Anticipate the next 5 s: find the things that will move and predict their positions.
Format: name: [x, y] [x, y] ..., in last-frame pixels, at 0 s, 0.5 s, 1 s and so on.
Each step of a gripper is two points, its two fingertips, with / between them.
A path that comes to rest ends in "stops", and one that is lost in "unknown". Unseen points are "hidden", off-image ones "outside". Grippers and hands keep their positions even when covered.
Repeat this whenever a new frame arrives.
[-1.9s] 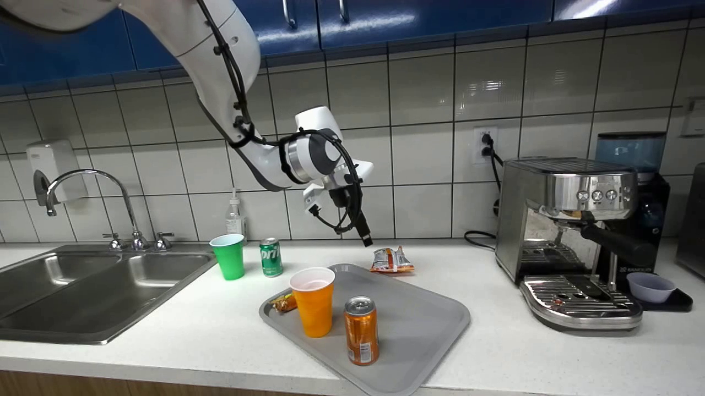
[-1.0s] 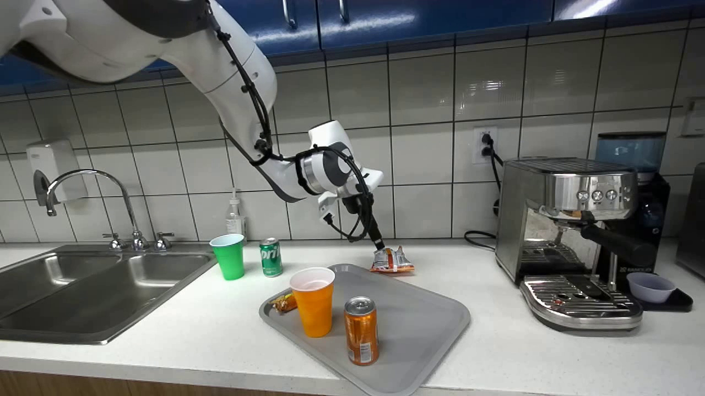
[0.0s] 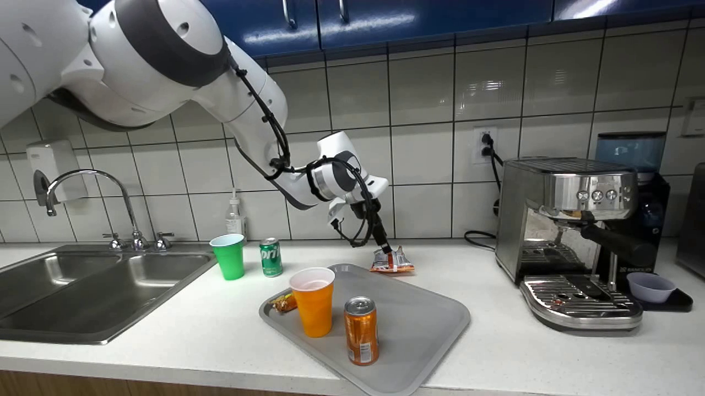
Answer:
orange and white snack bag: [392, 262] [392, 262] [392, 262] [393, 261] [393, 260] [393, 260] [392, 258] [390, 254] [388, 250] stops
gripper: [390, 252]/[384, 238] [391, 253]/[386, 240] [394, 255]/[389, 242] [395, 255]/[391, 244] [395, 253]/[393, 249] [394, 251]/[394, 251] [393, 250]/[393, 250] [391, 244]/[391, 244] [390, 241]/[390, 240] [386, 238]/[386, 237] [385, 238]/[384, 238]

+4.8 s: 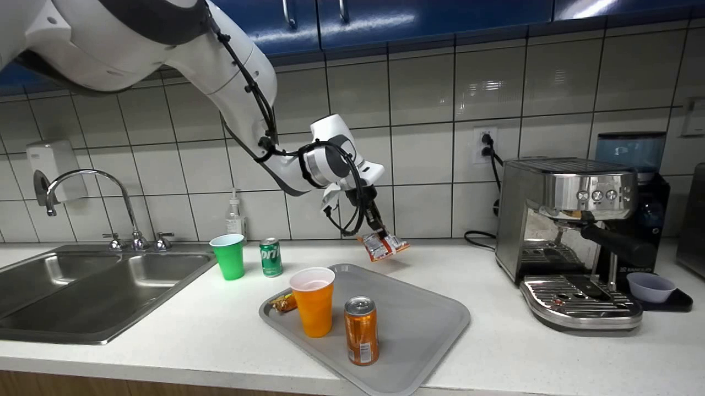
orange and white snack bag: [383, 246] [383, 251] [381, 256] [381, 266] [381, 277] [380, 286] stops
gripper: [384, 237]/[384, 237] [385, 240]/[385, 240] [383, 246]/[383, 246] [381, 255]/[381, 255] [382, 265]/[382, 265] [380, 273]/[380, 273] [381, 278]/[378, 272] [379, 270]/[373, 257] [371, 259]/[364, 247] [361, 251]/[353, 240] [347, 247]/[339, 237]

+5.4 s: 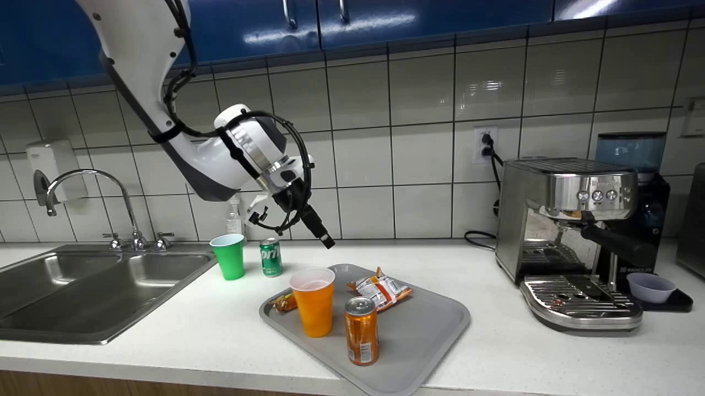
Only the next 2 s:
gripper: [332, 245]/[324, 236] [317, 246]/[308, 236] [307, 245]/[297, 235] [301, 242]/[290, 230] [300, 243]/[289, 231]

